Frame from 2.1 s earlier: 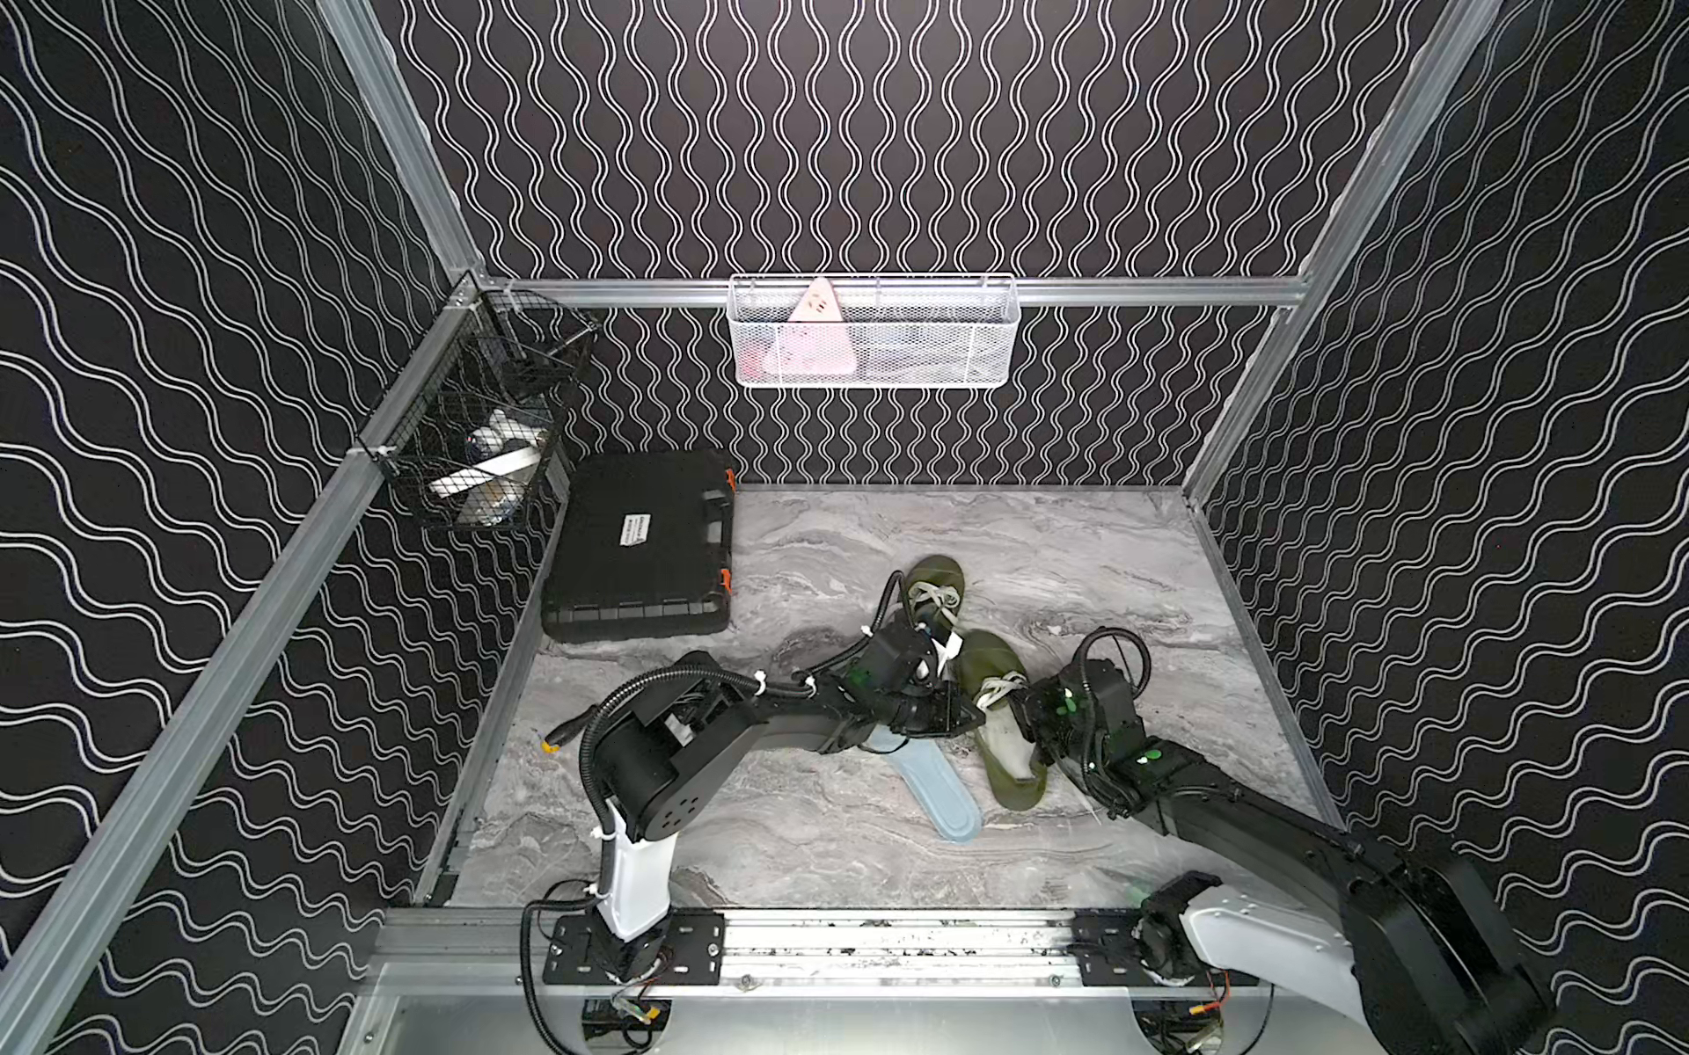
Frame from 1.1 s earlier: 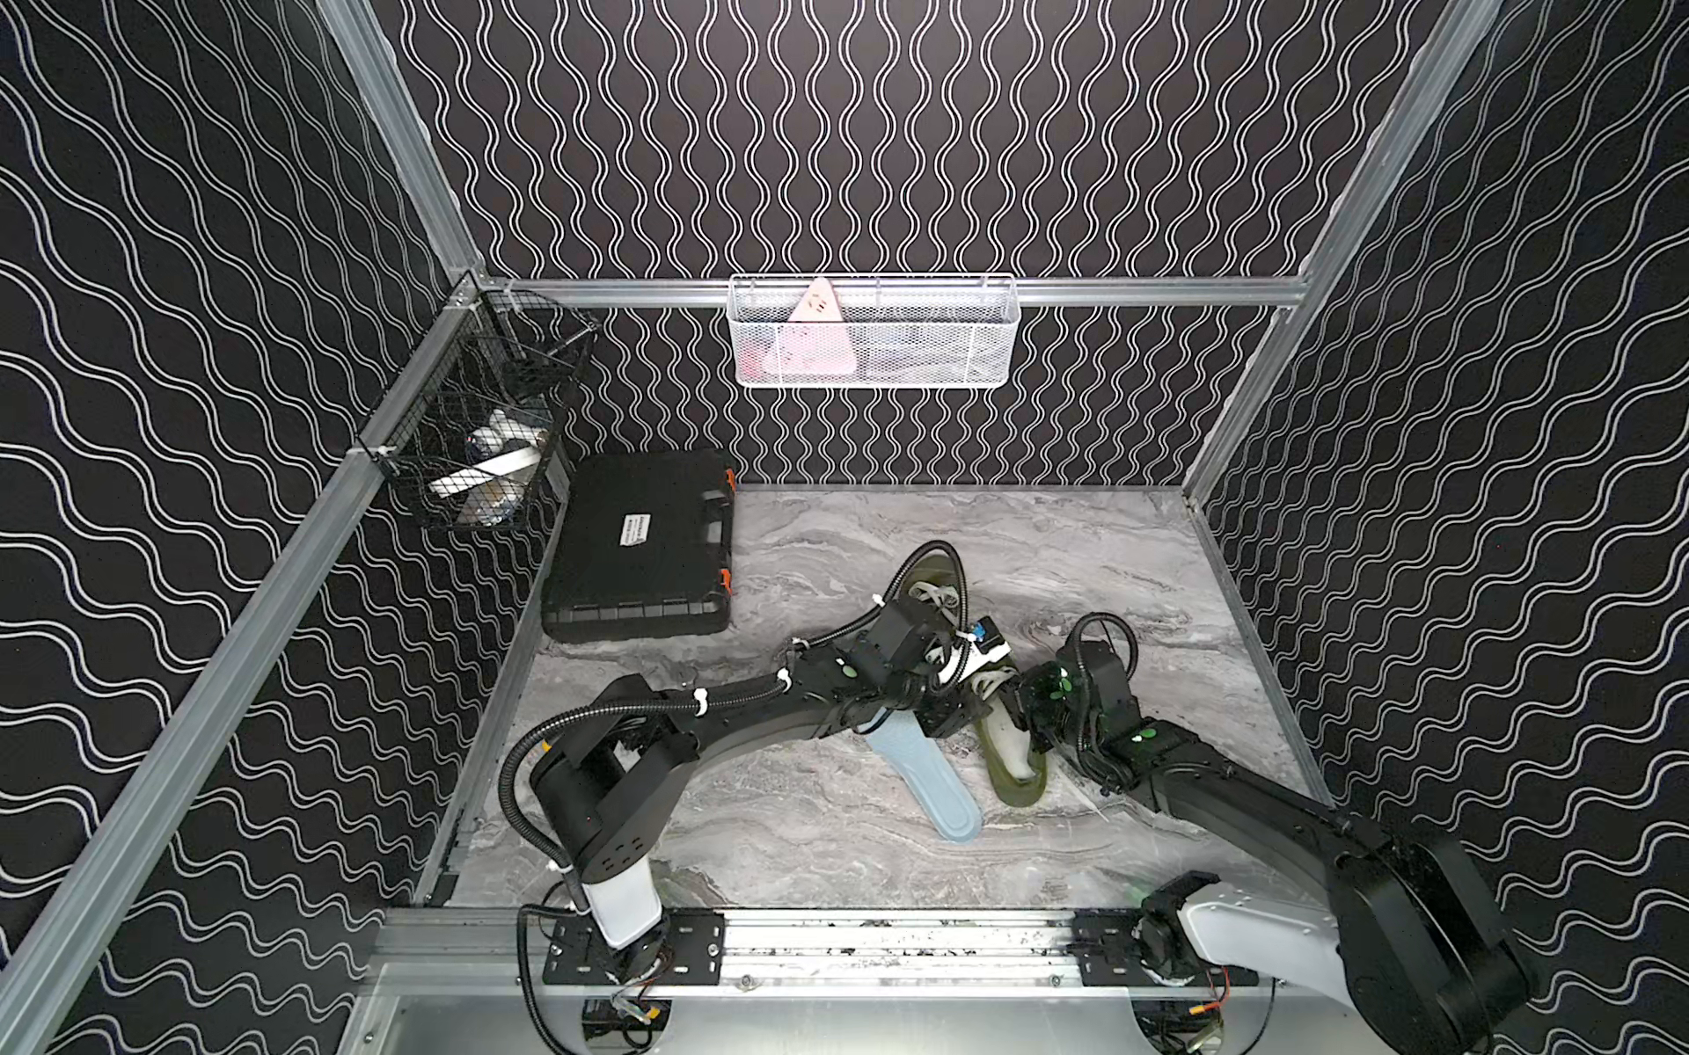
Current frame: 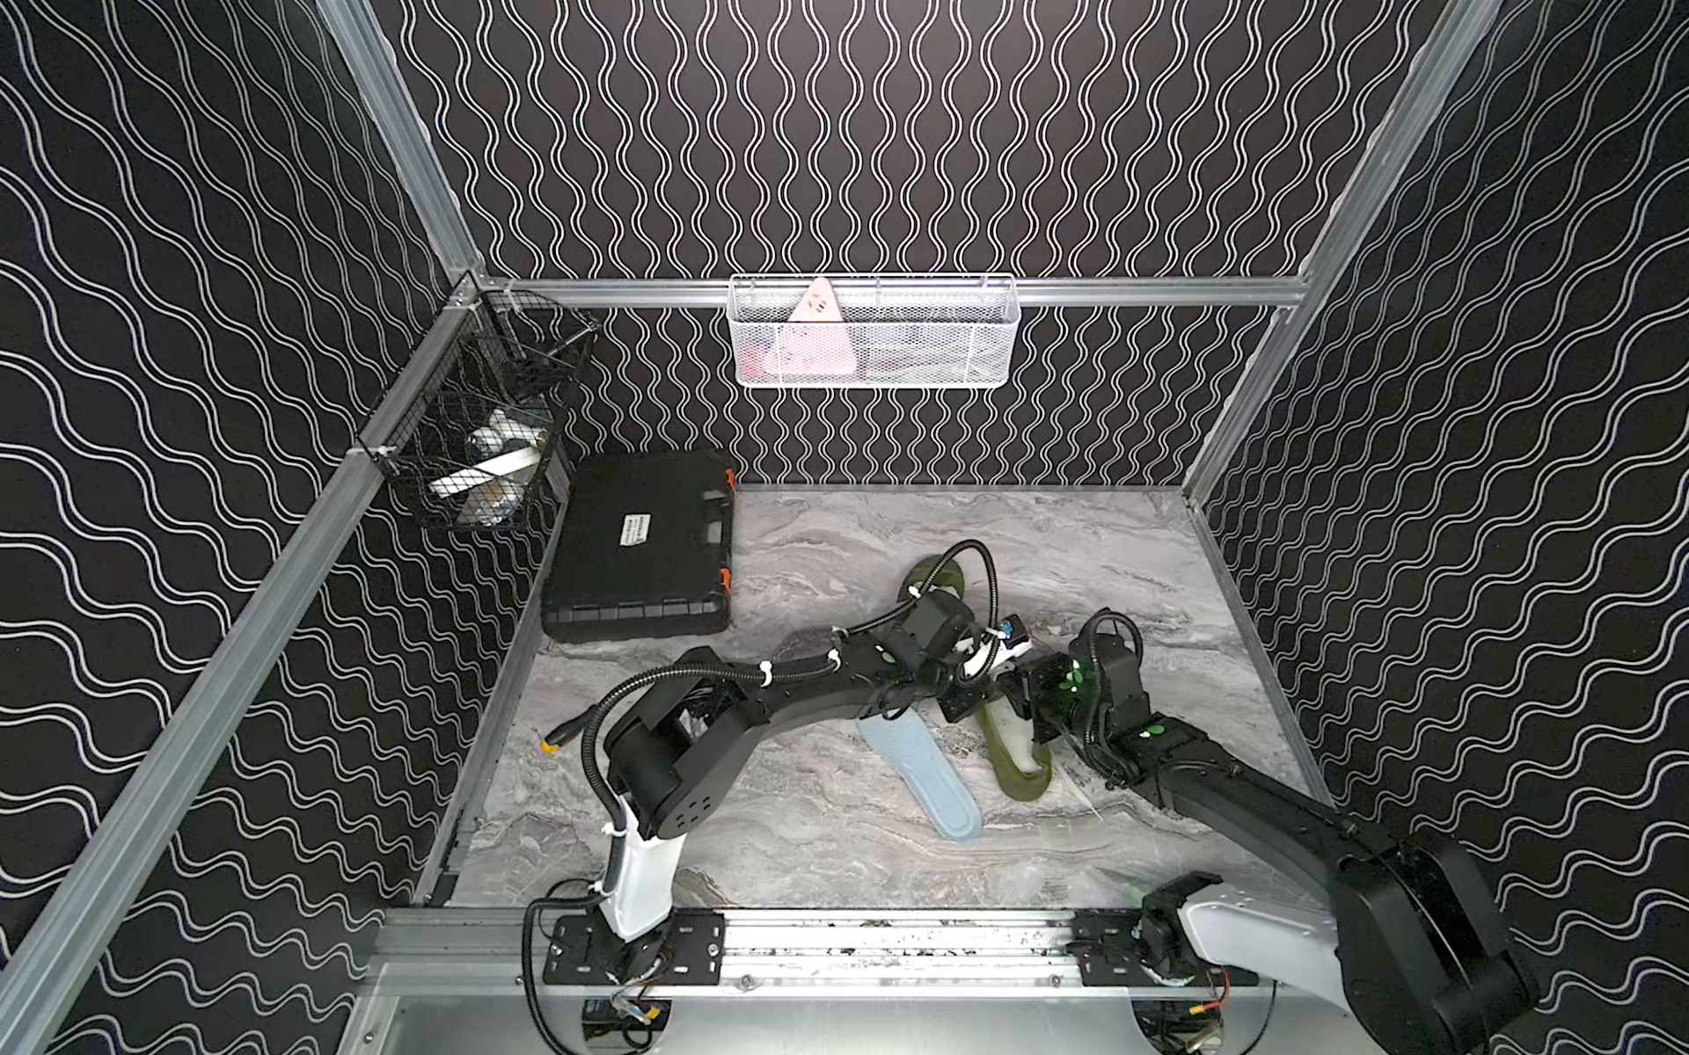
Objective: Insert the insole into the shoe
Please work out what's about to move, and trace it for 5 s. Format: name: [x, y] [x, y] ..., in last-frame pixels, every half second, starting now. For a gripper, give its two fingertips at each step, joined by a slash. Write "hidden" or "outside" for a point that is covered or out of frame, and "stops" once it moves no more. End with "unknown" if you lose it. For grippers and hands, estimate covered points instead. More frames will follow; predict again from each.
olive green shoe with white laces: [1008, 715] [1004, 702] [1003, 688] [995, 651] [899, 577] [808, 583] [790, 598] [791, 598] [803, 590] [924, 623] [1007, 693]
light blue insole: [918, 762] [918, 762] [918, 762] [918, 762] [918, 762] [918, 762] [917, 763] [926, 758] [950, 742] [1024, 686] [1077, 699]
robot's left gripper: [989, 671]/[1001, 694] [993, 667]/[996, 670] [991, 651]/[993, 653] [984, 592]/[987, 593] [881, 519]/[884, 519] [763, 541]/[766, 540] [758, 551]/[761, 550] [758, 557]/[761, 556] [764, 550]/[767, 550] [920, 554]/[923, 554] [1020, 644]/[1023, 644]
robot's right gripper: [997, 675]/[997, 676] [1006, 653]/[1011, 674] [1027, 644]/[1061, 669] [975, 694]/[1033, 682] [939, 720]/[993, 687] [899, 773]/[951, 735] [893, 788]/[942, 748] [895, 769]/[927, 745] [929, 743]/[957, 729] [1022, 658]/[1059, 658] [1073, 679]/[1113, 683]

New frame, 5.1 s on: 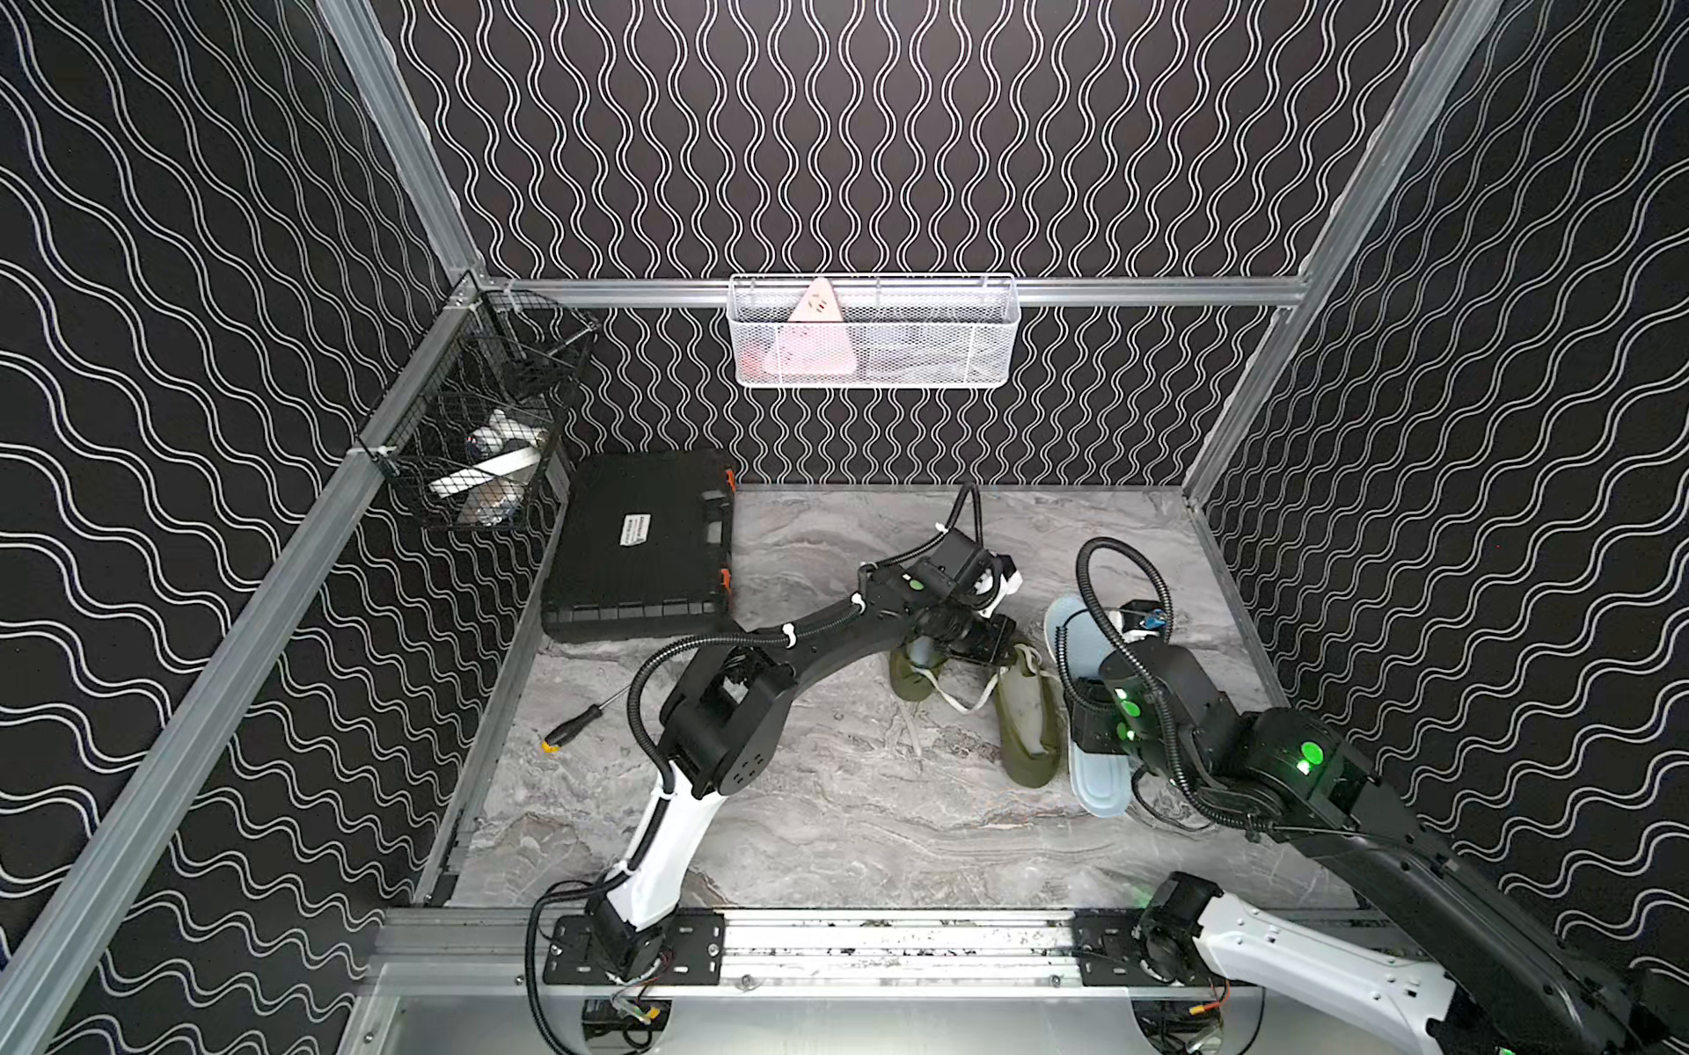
light blue insole: [1087, 702] [1071, 718] [1057, 733] [1050, 740] [1049, 746] [1050, 738] [1045, 730] [1039, 725] stops
robot's right gripper: [1067, 690]/[1108, 693] [1052, 701]/[1088, 707] [1032, 718]/[1063, 726] [1034, 726]/[1060, 736] [1027, 735]/[1051, 745] [1033, 731]/[1056, 740] [1027, 712]/[1049, 718] [1017, 719]/[1038, 723] [1017, 715]/[1037, 718] [1005, 707]/[1026, 709] [1002, 705]/[1024, 704]

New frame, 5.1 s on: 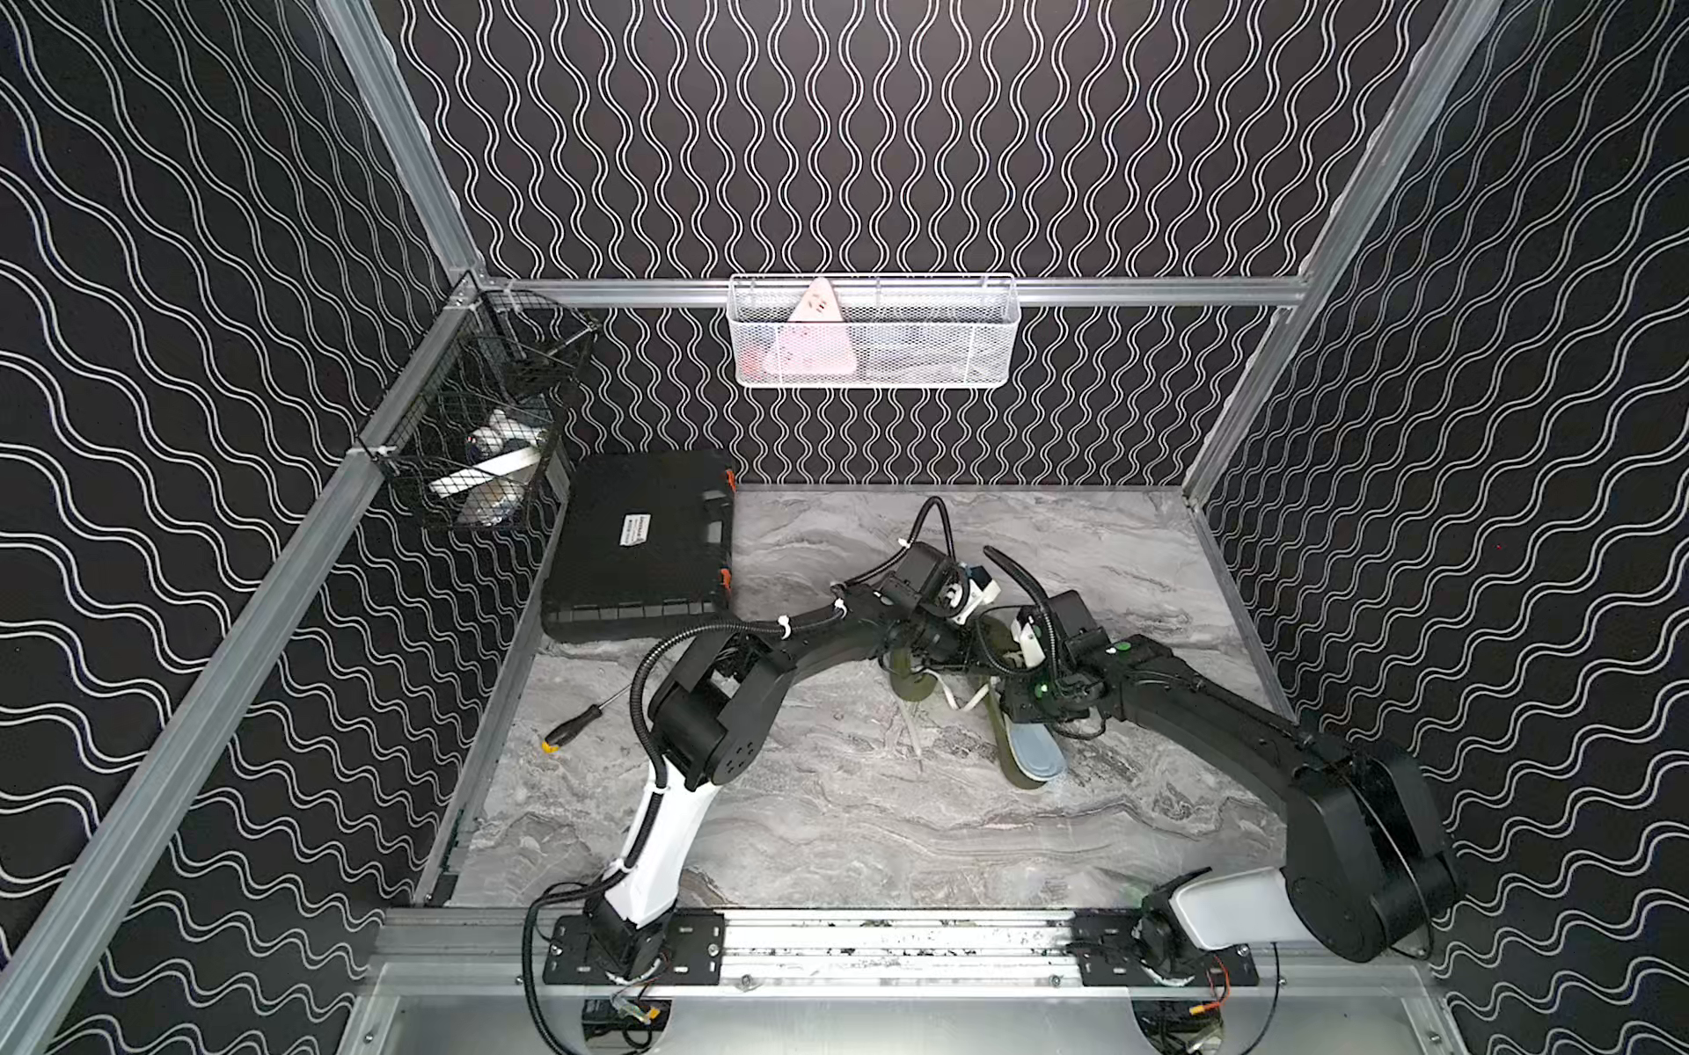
robot's right gripper: [1002, 704]/[1024, 703] [995, 698]/[1023, 697] [989, 705]/[1043, 704] [992, 718]/[1048, 724] [986, 742]/[1039, 758] [977, 739]/[1035, 759] [983, 757]/[1037, 779] [976, 765]/[1025, 789] [986, 761]/[1017, 773] [1003, 760]/[1018, 765] [1019, 763]/[1025, 763]

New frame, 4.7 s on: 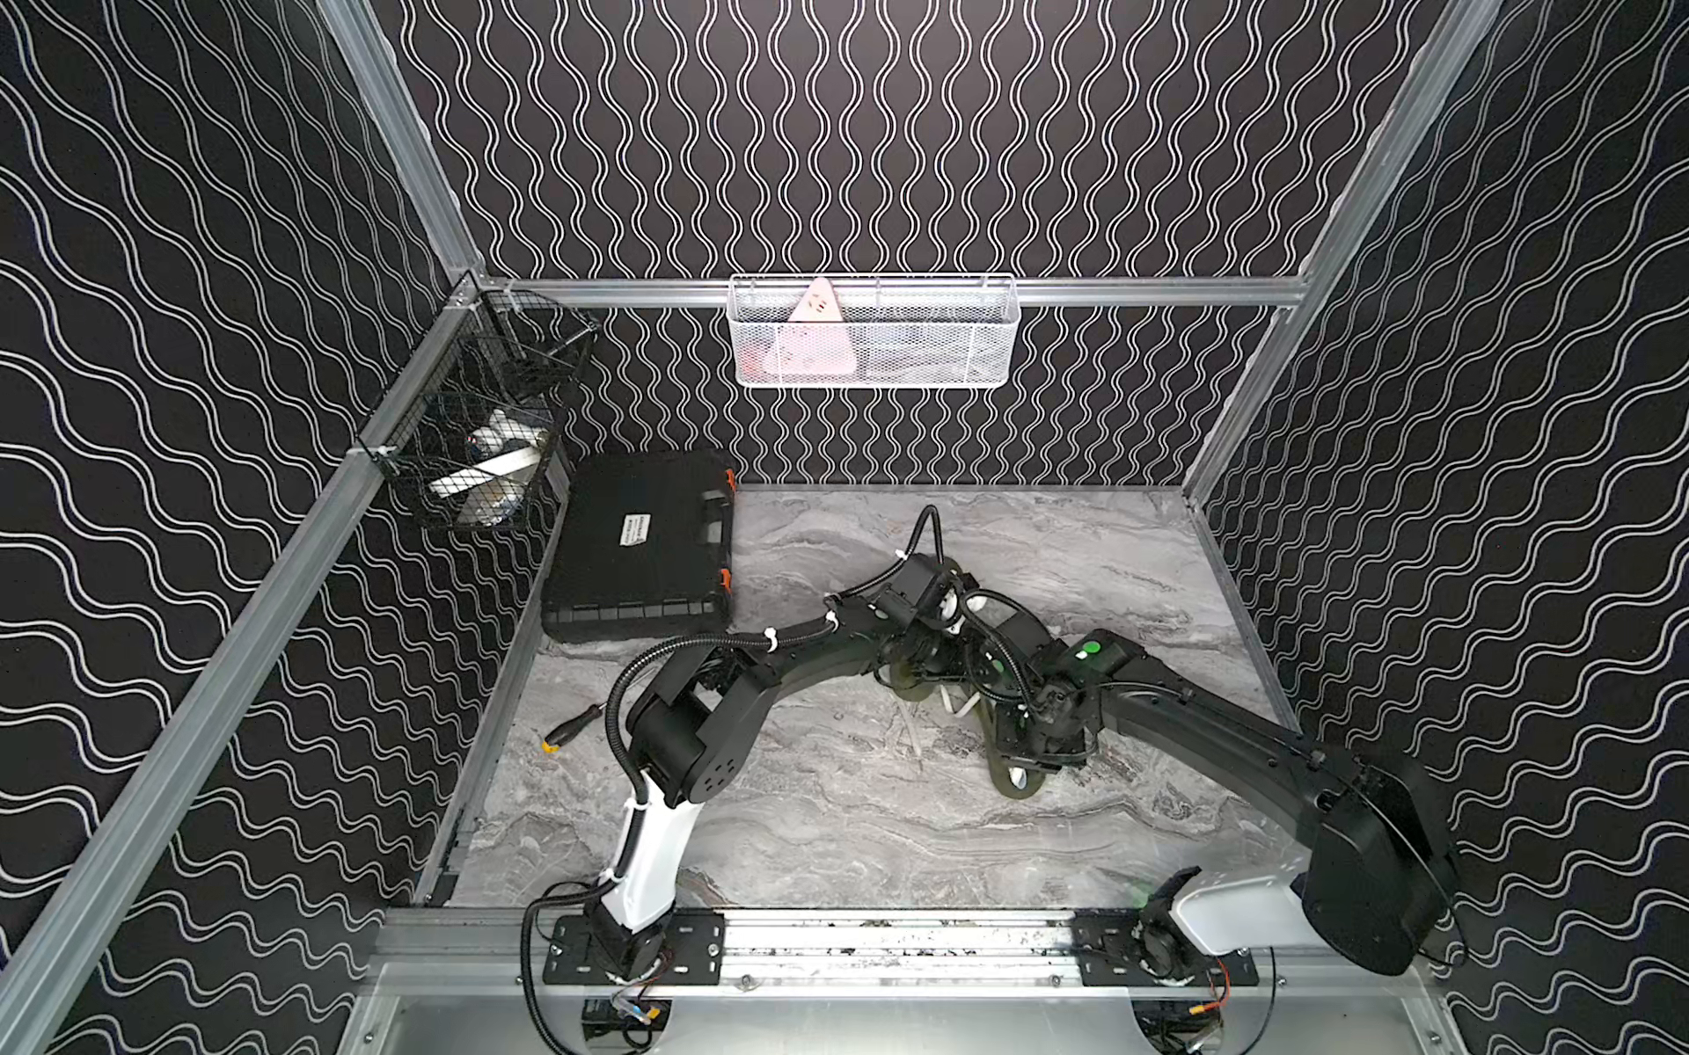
robot's right gripper: [1010, 761]/[1020, 763] [1038, 768]/[1043, 767] [1024, 760]/[1028, 760] [1023, 751]/[1027, 749] [1012, 746]/[1018, 744] [995, 746]/[1033, 739] [986, 755]/[1035, 754] [996, 756]/[1009, 756] [1010, 762]/[1014, 762] [1008, 743]/[1048, 746] [1012, 735]/[1049, 739]

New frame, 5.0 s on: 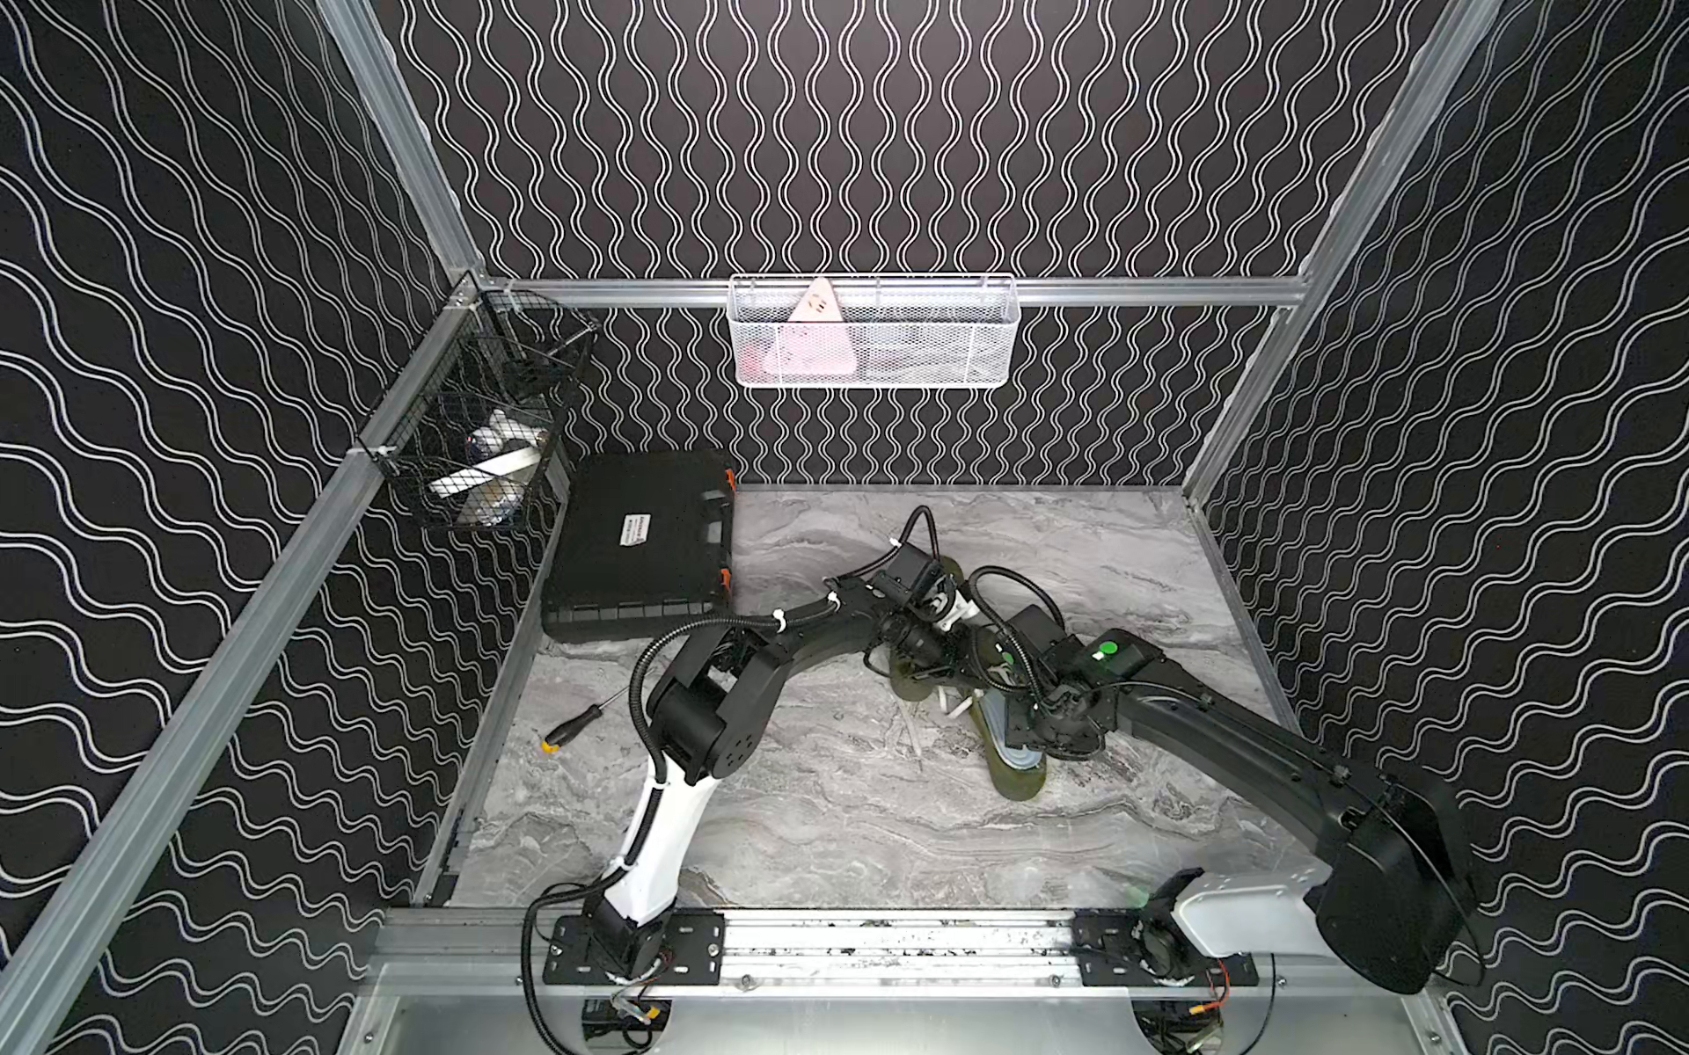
light blue insole: [1005, 715] [1011, 725] [1040, 707] stops
robot's right gripper: [1012, 735]/[1049, 738] [1045, 718]/[1080, 740] [1083, 722]/[1101, 740] [1058, 730]/[1073, 753] [1057, 736]/[1071, 761] [1048, 752]/[1056, 768] [1049, 749]/[1050, 750] [1052, 762]/[1053, 763] [1057, 724]/[1078, 746] stops

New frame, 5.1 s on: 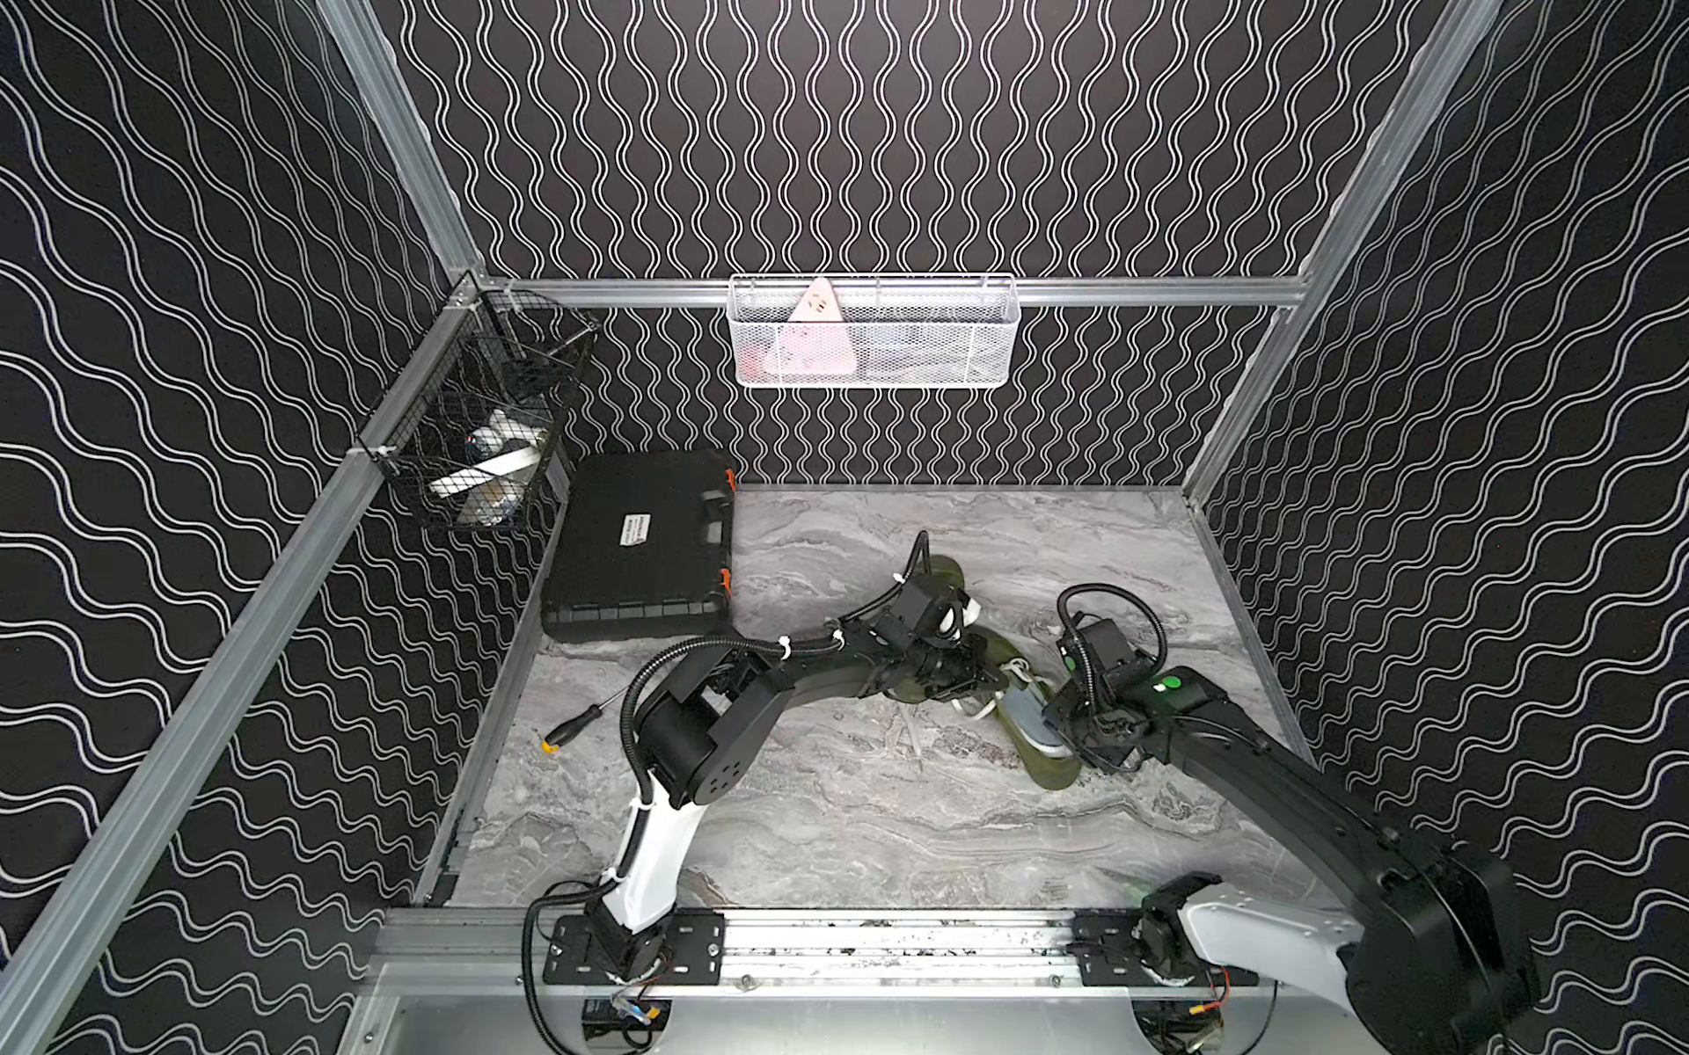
robot's right gripper: [1053, 724]/[1070, 740] [1052, 726]/[1075, 743] [1028, 731]/[1053, 736] [1003, 732]/[1022, 730] [1007, 740]/[1026, 739] [1019, 746]/[1021, 746] [1028, 754]/[1029, 754] [1018, 726]/[1037, 731] [1024, 745]/[1043, 750] stops

